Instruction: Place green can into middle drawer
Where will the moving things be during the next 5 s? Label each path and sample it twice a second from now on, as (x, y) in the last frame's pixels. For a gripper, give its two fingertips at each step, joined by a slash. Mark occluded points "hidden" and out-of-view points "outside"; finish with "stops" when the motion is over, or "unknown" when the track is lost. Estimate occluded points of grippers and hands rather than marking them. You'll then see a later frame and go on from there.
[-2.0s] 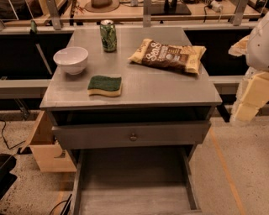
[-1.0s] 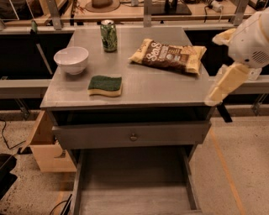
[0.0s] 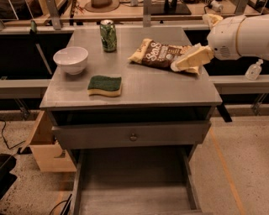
robot gripper with yellow fingers: (173, 67)/(204, 17) (171, 59)/(206, 9) (164, 56)/(200, 8) (144, 44)/(179, 4) (124, 32)/(158, 0) (111, 27)/(143, 1) (99, 26)/(131, 3) (95, 28)/(125, 6) (93, 31)/(121, 10) (91, 33)/(118, 13) (95, 31)/(105, 22)

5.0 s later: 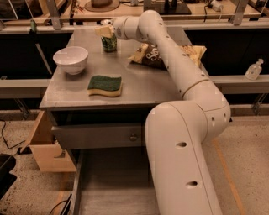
green soda can: (108, 36) (108, 36) (106, 36) (112, 24) (117, 12) (130, 1) (131, 1) (153, 48) (174, 95) (192, 114) (191, 113)
robot gripper with yellow fingers: (95, 31)/(105, 22) (96, 31)/(102, 24) (95, 31)/(101, 24) (99, 17)/(106, 12) (104, 4)/(111, 0) outside outside outside (160, 88)/(179, 73) (179, 107)/(196, 92) (177, 107)/(193, 92)

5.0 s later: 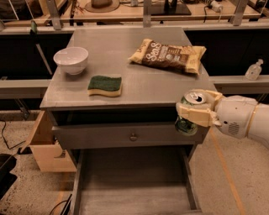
green soda can: (191, 113) (186, 130) (178, 153) (171, 161) (163, 165) (152, 171) (138, 178) (133, 181) (129, 183) (126, 184) (126, 184)
robot gripper with yellow fingers: (177, 107)/(193, 92) (174, 126)/(187, 110) (168, 152)/(177, 135) (161, 161)/(169, 144) (153, 167)/(160, 149) (142, 173)/(148, 156) (129, 182)/(134, 165) (124, 184)/(128, 168) (120, 186)/(125, 169) (118, 188)/(122, 171) (116, 189)/(121, 171)

